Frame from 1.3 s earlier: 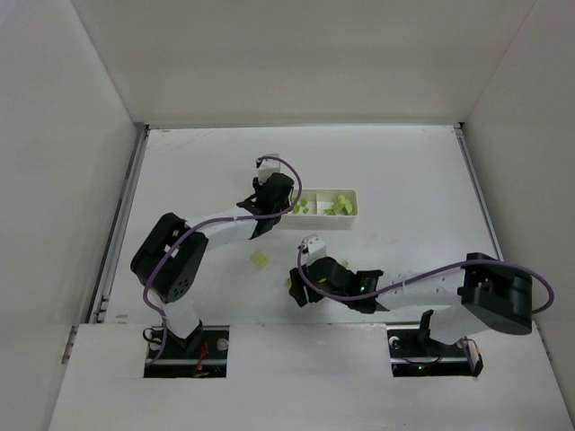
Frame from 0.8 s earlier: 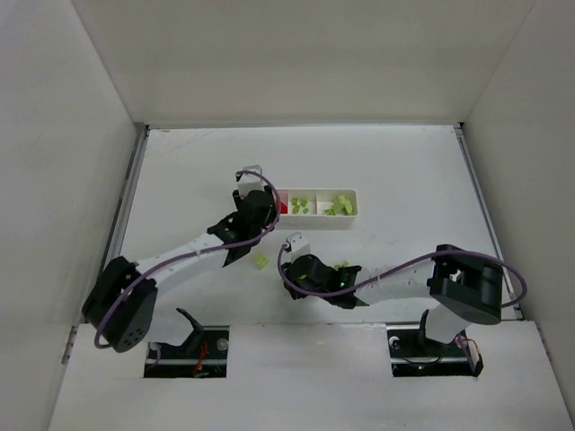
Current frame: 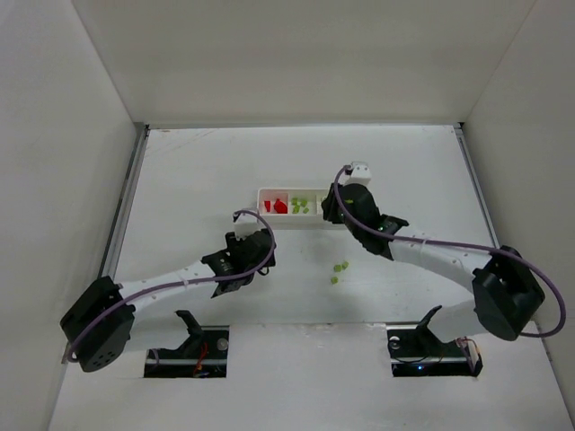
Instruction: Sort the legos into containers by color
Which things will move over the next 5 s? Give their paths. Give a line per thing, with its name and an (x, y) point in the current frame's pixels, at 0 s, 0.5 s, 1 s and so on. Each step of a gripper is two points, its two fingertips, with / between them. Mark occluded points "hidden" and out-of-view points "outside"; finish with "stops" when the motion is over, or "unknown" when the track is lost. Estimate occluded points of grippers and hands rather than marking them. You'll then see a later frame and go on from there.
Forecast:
robot's left gripper: (248, 252)/(268, 250) (250, 256)/(271, 255) (251, 255)/(271, 254) (245, 263)/(264, 259) (254, 259)/(265, 258) (306, 204)/(317, 203) (324, 202)/(335, 202) (321, 202)/(338, 202) (307, 216)/(325, 218) (307, 260)/(325, 267) (323, 272)/(339, 282)
robot's right gripper: (323, 203)/(332, 203) (328, 200)/(341, 201) (328, 201)/(345, 202) (329, 210)/(347, 211) (340, 213)/(349, 214) (353, 235)/(356, 236) (345, 247)/(358, 249) (341, 257)/(354, 258) (342, 263)/(351, 264) (342, 263)/(349, 264) (348, 252)/(351, 253)

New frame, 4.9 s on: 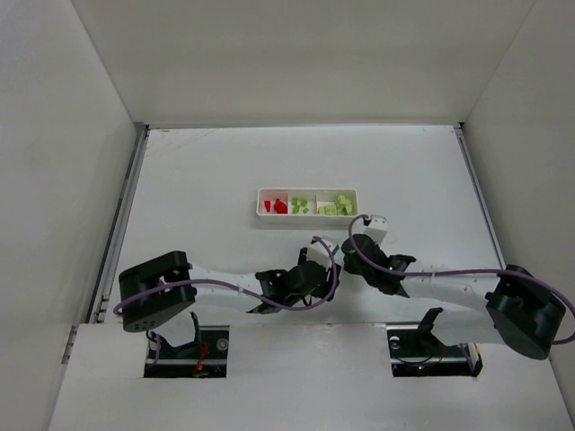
small green lego: hidden hidden hidden (337, 268) (337, 268) (337, 268) hidden hidden hidden hidden (306, 209)
robot's left gripper: (321, 271)/(338, 281) (330, 277)/(340, 283) (318, 270)/(323, 272) (287, 244)/(292, 244) (279, 229)/(285, 229) (290, 204)/(296, 203) (291, 199)/(306, 199) (241, 206)/(268, 201) (207, 240)/(237, 226) (205, 246)/(235, 232) (205, 247)/(235, 233)
robot's right gripper: (346, 257)/(349, 257) (356, 240)/(358, 240) (340, 225)/(342, 226) (307, 201)/(312, 202) (317, 201)/(323, 202) (332, 246)/(346, 246) (329, 262)/(342, 261) (333, 264)/(336, 264) (307, 211)/(310, 211) (298, 199)/(313, 199) (348, 212)/(375, 217)

